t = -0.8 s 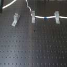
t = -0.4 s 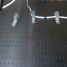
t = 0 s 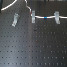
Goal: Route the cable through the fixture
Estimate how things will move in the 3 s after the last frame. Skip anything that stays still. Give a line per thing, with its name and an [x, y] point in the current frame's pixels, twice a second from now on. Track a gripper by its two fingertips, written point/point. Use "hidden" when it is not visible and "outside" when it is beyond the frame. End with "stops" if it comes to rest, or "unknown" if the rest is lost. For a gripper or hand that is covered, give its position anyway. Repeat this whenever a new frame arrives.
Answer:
white cable: [31, 13] [31, 13] [31, 13] [31, 13] [30, 13] stops
robot gripper: outside outside [21, 8]/[22, 7] [19, 10]/[20, 9] [16, 10]/[17, 10] [16, 12]/[17, 12] [16, 13]/[17, 13]

